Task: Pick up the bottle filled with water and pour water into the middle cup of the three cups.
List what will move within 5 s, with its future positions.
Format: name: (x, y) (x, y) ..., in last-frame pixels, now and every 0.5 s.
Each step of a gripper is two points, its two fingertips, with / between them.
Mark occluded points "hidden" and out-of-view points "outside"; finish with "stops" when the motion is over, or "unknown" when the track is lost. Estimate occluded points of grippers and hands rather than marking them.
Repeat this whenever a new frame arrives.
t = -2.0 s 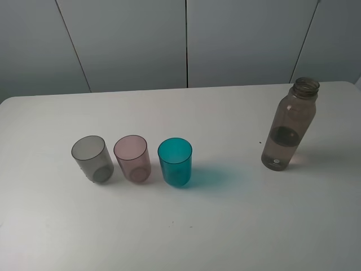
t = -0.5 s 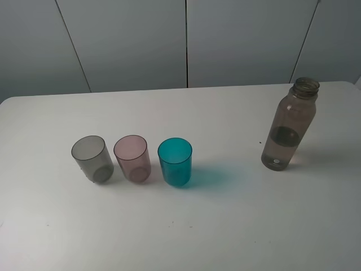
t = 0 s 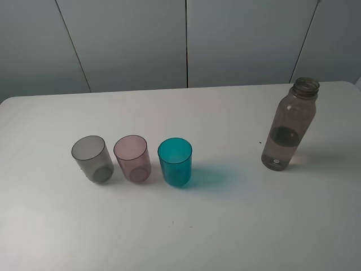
black robot gripper: outside outside outside outside (328, 130)/(332, 127) (305, 142)/(309, 139) (287, 156)/(290, 153) (284, 161)/(287, 158) (282, 164)/(285, 161) (279, 166)/(284, 163) (274, 164)/(287, 160)

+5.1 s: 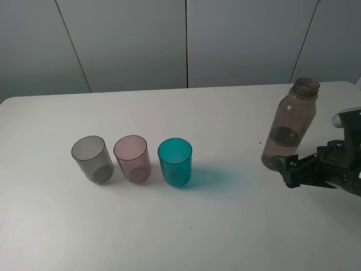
black robot gripper: (273, 163)/(288, 159) (272, 162)/(301, 158) (271, 152)/(305, 148) (270, 146)/(304, 142) (266, 140)/(301, 135) (263, 143)/(296, 138) (263, 136)/(297, 130) (262, 131)/(297, 126) stops

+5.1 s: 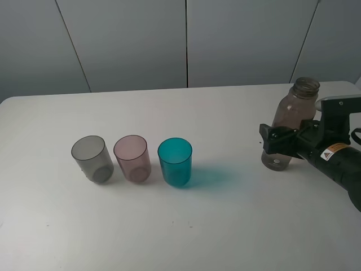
translucent brown bottle: (290, 124) (293, 122) (288, 123) (282, 99) (253, 54) (204, 46) (154, 63) (152, 73) (149, 83) (147, 94) (145, 93)
black robot gripper: (260, 130)/(296, 124) (266, 129)/(296, 123) (261, 130)/(290, 124) (255, 109)/(285, 104) (227, 70)/(258, 64) (184, 64)/(213, 54) (142, 82)/(166, 66) (144, 89)/(160, 71) (146, 97)/(154, 76) (148, 104)/(148, 82) (143, 98)/(150, 79)

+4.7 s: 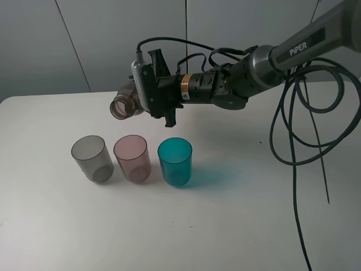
translucent brown bottle: (147, 94) (143, 93) (142, 92) (142, 91) (141, 90) (139, 88) (137, 84) (135, 83) (135, 82) (139, 81) (151, 74)
black robot gripper: (148, 103)/(148, 81) (139, 94)/(151, 77) (134, 88)/(153, 74) (131, 82)/(154, 72) (127, 76)/(155, 70) (125, 71)/(153, 67) (120, 68)/(151, 66) (117, 67)/(150, 66) (117, 67)/(149, 66) (124, 84)/(144, 67) (137, 91)/(151, 67)

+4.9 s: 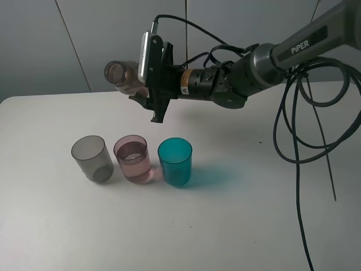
translucent brown bottle: (141, 80) (181, 54) (228, 49) (258, 64) (261, 77) (259, 86) stops
black robot gripper: (129, 97)/(140, 69) (163, 73)/(188, 61) (205, 68)/(234, 61) (236, 76)/(262, 72) (240, 86)/(265, 83) (238, 96)/(264, 92) (241, 103)/(272, 98) (260, 104)/(293, 99) outside outside outside

